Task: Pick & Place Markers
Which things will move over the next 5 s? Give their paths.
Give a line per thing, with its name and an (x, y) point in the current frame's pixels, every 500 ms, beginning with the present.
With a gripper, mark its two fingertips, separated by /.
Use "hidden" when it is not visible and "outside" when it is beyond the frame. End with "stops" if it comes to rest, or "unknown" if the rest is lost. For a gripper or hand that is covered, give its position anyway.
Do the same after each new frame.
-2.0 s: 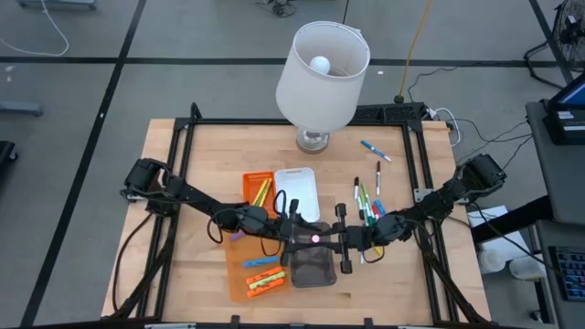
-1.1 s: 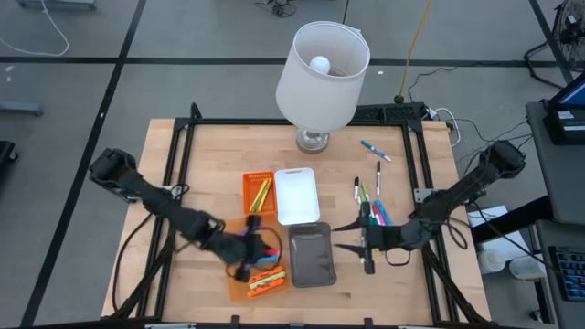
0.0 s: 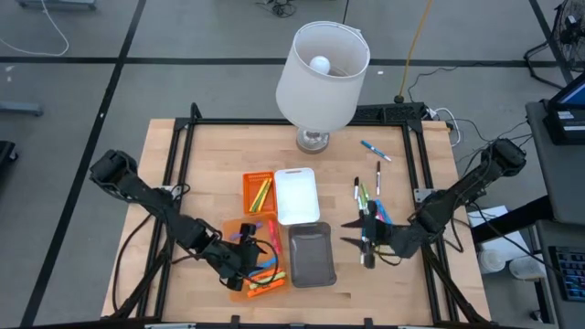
blue highlighter: (384, 216) hidden hidden hidden hidden (347, 210) (329, 226) (325, 230) (325, 231) (324, 232) (299, 249)
robot's left gripper: (267, 253)/(264, 267) (271, 244)/(269, 257) (271, 243)/(270, 257) (272, 243)/(270, 257) (272, 243)/(270, 257) (279, 243)/(277, 257) (308, 226)/(308, 240) (323, 228)/(322, 242) (336, 228)/(335, 242) (338, 230)/(338, 240) (322, 249)/(321, 253)
robot's right gripper: (341, 237)/(342, 227) (381, 211)/(387, 207) (383, 210)/(388, 206) (385, 212)/(389, 209) (374, 196)/(375, 194) (343, 210)/(344, 208) (328, 231)/(328, 228) (326, 235)/(326, 231) (325, 236)/(324, 232) (324, 235)/(324, 231) (331, 236)/(333, 220)

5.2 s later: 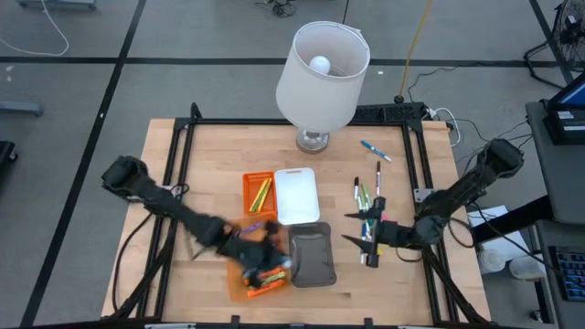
blue highlighter: (283, 260) (267, 253) (268, 249) stops
white marker with dark blue cap: (363, 245) (363, 245) (363, 245) (363, 245) (363, 245) (358, 245) (345, 247) (336, 252) stops
robot's left gripper: (289, 256)/(288, 260) (261, 256)/(260, 265) (267, 246)/(263, 263) (256, 231)/(250, 251) (237, 206)/(233, 224) stops
robot's right gripper: (343, 235)/(346, 216) (351, 235)/(353, 217) (351, 237)/(352, 220) (349, 239)/(350, 222) (352, 227)/(357, 217) (364, 240)/(369, 234) (359, 239)/(363, 234) (336, 242)/(338, 236) (337, 259)/(338, 255) (336, 263)/(337, 258) (330, 265)/(330, 260)

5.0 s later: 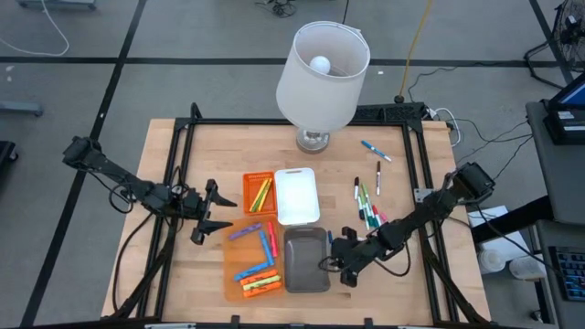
white marker with dark blue cap: (333, 249) (346, 241) (345, 238) (343, 231) (343, 216) (331, 220) (327, 236) (328, 235) (317, 231) (269, 214) (252, 205)
robot's left gripper: (237, 206)/(233, 224) (238, 207)/(234, 225) (238, 207)/(234, 225) (238, 207)/(234, 225) (238, 207)/(234, 225) (249, 201)/(248, 218) (295, 220)/(294, 239) (324, 219)/(324, 239) (324, 231)/(324, 234) (279, 205)/(280, 207) (251, 174)/(252, 176)
robot's right gripper: (330, 265)/(330, 260) (340, 252)/(341, 248) (346, 240)/(346, 235) (356, 231)/(356, 230) (347, 214)/(348, 213) (330, 221)/(330, 220) (323, 237)/(323, 235) stops

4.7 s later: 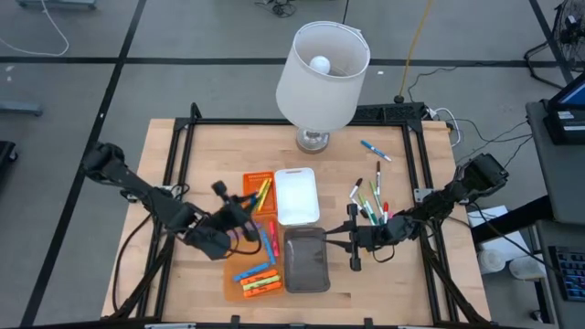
white marker with dark blue cap: (250, 202) (254, 208) (276, 206) (294, 197) (297, 193) (298, 193) (303, 194) (307, 194) stops
robot's left gripper: (261, 192)/(262, 194) (250, 172)/(251, 173) (283, 195)/(284, 198) (305, 195)/(306, 200) (301, 185)/(304, 198) (277, 203)/(274, 220) (253, 196)/(250, 213) (253, 196)/(250, 213) (253, 196)/(250, 212) (254, 192)/(251, 209) (254, 191)/(252, 208)
robot's right gripper: (323, 240)/(323, 234) (323, 239)/(323, 235) (323, 239)/(323, 235) (323, 239)/(323, 234) (328, 234)/(328, 230) (347, 233)/(348, 229) (360, 207)/(368, 197) (336, 223)/(339, 211) (360, 161)/(369, 155) (374, 151)/(384, 147) (379, 154)/(389, 151)

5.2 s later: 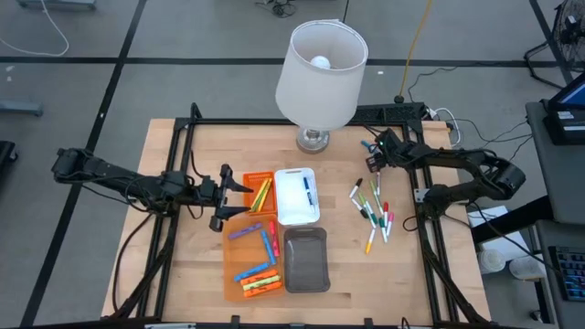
white marker with light blue cap: (376, 151) (371, 153) (370, 154) (368, 154) (351, 157) (341, 180) (337, 216) (326, 227) (326, 226) (320, 220) (287, 194)
robot's left gripper: (254, 191)/(252, 208) (254, 191)/(252, 208) (254, 191)/(252, 208) (254, 191)/(252, 208) (254, 192)/(252, 208) (261, 196)/(258, 212) (284, 209)/(282, 225) (320, 218)/(318, 236) (327, 218)/(325, 232) (325, 223)/(324, 226) (300, 189)/(300, 191)
robot's right gripper: (378, 157)/(388, 153) (368, 162)/(375, 158) (366, 161)/(372, 158) (368, 159)/(369, 158) (359, 146)/(360, 146) (336, 185)/(336, 184) (333, 222)/(333, 221) (323, 228)/(323, 226) (323, 228)/(323, 227) (322, 230)/(323, 224) (329, 226)/(331, 216)

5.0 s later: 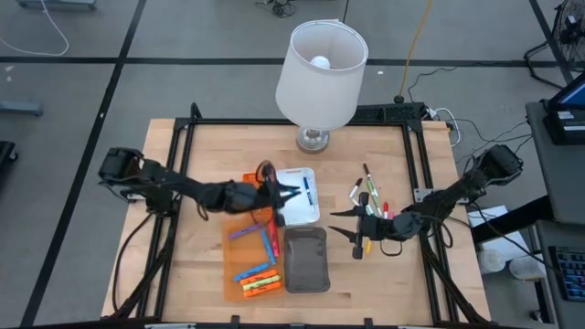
white marker with light blue cap: (287, 194) (289, 192) (286, 205) (300, 202) (305, 203) stops
white marker with red cap: (386, 219) (386, 219) (386, 219) (386, 219) (386, 219) (386, 219) (386, 219) (386, 219) (386, 218) (385, 207) (384, 193)
robot's right gripper: (329, 226)/(331, 216) (329, 225)/(331, 215) (329, 225)/(331, 215) (329, 224)/(331, 214) (349, 204)/(354, 196) (372, 203)/(378, 198) (371, 204)/(376, 200) (371, 203)/(376, 199) (374, 206)/(377, 203) (371, 196)/(372, 195) (350, 192)/(350, 192)

